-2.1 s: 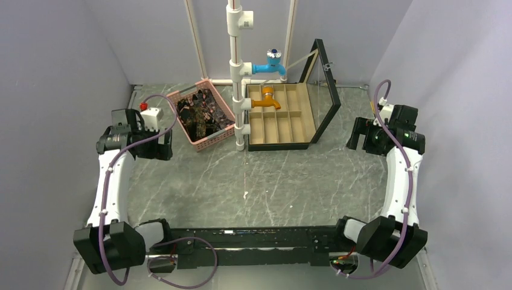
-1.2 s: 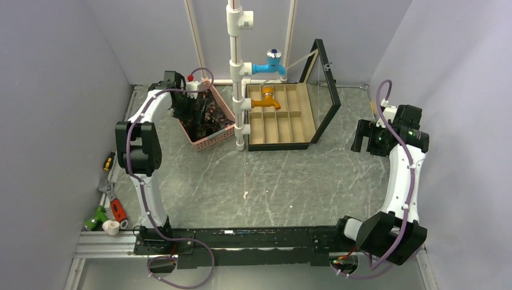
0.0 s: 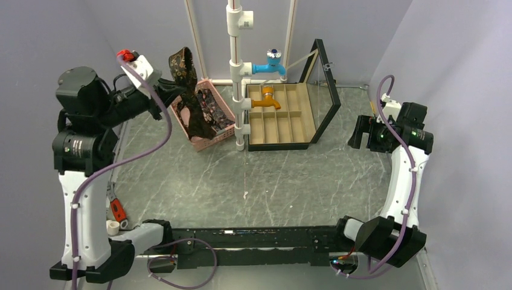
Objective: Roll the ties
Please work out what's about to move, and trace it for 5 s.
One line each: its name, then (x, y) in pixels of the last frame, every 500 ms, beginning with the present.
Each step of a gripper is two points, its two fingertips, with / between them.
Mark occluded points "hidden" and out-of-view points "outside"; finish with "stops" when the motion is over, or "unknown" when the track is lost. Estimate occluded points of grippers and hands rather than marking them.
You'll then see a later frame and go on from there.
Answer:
dark brown patterned tie: (190, 98) (232, 116) (231, 157) (252, 141) (263, 142) (257, 177) (256, 185) (252, 185) (245, 185) (233, 186) (244, 185)
robot's left gripper: (186, 86)/(186, 86) (222, 81)/(222, 81) (218, 128)/(218, 128) (255, 124)/(255, 124) (207, 119)/(215, 135) (190, 158)/(201, 179) (221, 199)/(214, 220) (202, 207)/(202, 207) (169, 187)/(169, 187) (150, 180)/(150, 180) (152, 181)/(155, 184)
robot's right gripper: (350, 143)/(373, 146) (348, 142)/(371, 145) (346, 146)/(370, 147) (342, 147)/(364, 149) (342, 150)/(363, 149) (338, 175)/(355, 168) (323, 175)/(332, 166) (303, 174)/(307, 166) (301, 174)/(302, 172) (309, 170)/(309, 170) (333, 182)/(333, 182)

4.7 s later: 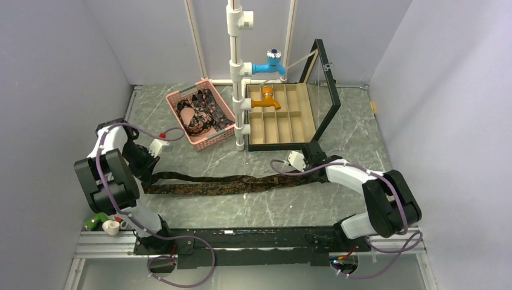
dark brown patterned tie: (236, 186) (249, 184) (250, 184) (251, 185) (251, 185) (252, 186) (253, 186) (253, 186) (253, 188) (255, 189) (260, 191)
robot's left gripper: (150, 183)/(150, 183) (155, 173)/(163, 182) (169, 176)/(174, 190) (167, 180)/(167, 180) (160, 204)/(160, 205) (175, 164)/(176, 184) (214, 173)/(213, 186) (214, 179)/(213, 189) (213, 184)/(213, 184) (210, 191)/(208, 199) (205, 178)/(203, 200)
robot's right gripper: (322, 174)/(322, 174) (335, 190)/(335, 189) (325, 188)/(328, 183) (325, 193)/(325, 192) (326, 193)/(326, 192) (325, 189)/(328, 182) (319, 190)/(322, 185) (318, 192)/(319, 191) (319, 190)/(319, 190) (322, 190)/(322, 190) (324, 194)/(326, 188)

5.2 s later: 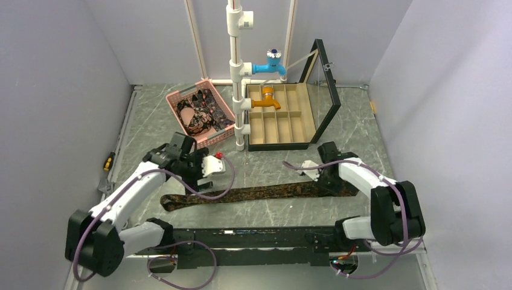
dark brown patterned tie: (263, 192) (281, 197) (285, 198) (286, 198) (291, 197) (292, 196) (301, 184) (307, 174) (298, 175) (303, 176) (311, 179)
robot's left gripper: (200, 167)/(203, 190) (199, 151)/(208, 174) (201, 158)/(208, 180) (199, 167)/(204, 188) (216, 189)/(213, 211) (236, 198)/(232, 217) (251, 186)/(250, 191) (261, 172)/(260, 186) (243, 167)/(244, 185) (234, 171)/(235, 190) (231, 172)/(231, 192)
robot's right gripper: (334, 194)/(335, 189) (360, 199)/(368, 188) (365, 198)/(378, 191) (366, 198)/(366, 198) (367, 187)/(367, 187) (368, 185)/(368, 185) (387, 166)/(387, 166) (386, 167)/(386, 167) (337, 167)/(339, 168) (347, 165)/(358, 168) (349, 168)/(353, 168)

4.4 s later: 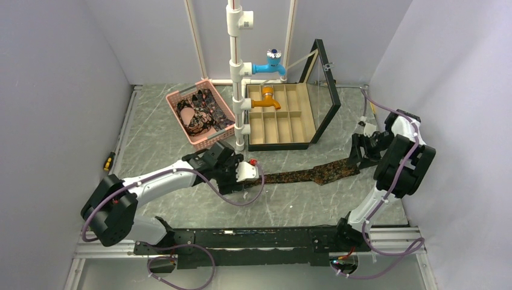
dark brown patterned tie: (302, 175) (310, 178) (318, 181) stops
robot's left gripper: (235, 171)/(236, 190) (231, 173)/(231, 192) (231, 171)/(232, 192) (250, 173)/(249, 196) (244, 168)/(246, 187) (250, 180)/(252, 198) (251, 181)/(250, 185) (242, 150)/(246, 175) (245, 166)/(254, 182) (261, 174)/(268, 176) (260, 184)/(267, 181)
robot's right gripper: (346, 166)/(357, 168) (348, 167)/(354, 168) (373, 175)/(376, 175) (370, 161)/(386, 160) (345, 171)/(354, 168) (339, 170)/(348, 166) (338, 166)/(347, 163) (331, 153)/(349, 146) (321, 148)/(336, 146) (323, 154)/(340, 151) (326, 153)/(345, 151)

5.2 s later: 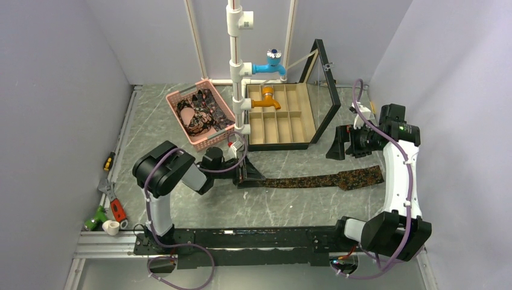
robot's left gripper: (258, 185)/(265, 178) (254, 176)/(259, 177) (232, 164)/(239, 177) (235, 167)/(234, 186) (246, 171)/(241, 188) (247, 165)/(246, 185) (241, 170)/(243, 189) (245, 176)/(245, 184) (258, 177)/(257, 185) (260, 177)/(260, 185) (264, 178)/(264, 185)
robot's right gripper: (327, 155)/(345, 152) (325, 157)/(343, 155) (310, 159)/(312, 160) (275, 172)/(275, 172) (261, 180)/(261, 181) (261, 180)/(261, 180) (261, 180)/(261, 180) (262, 180)/(262, 180) (261, 180)/(261, 180) (267, 177)/(273, 177) (264, 177)/(270, 178)

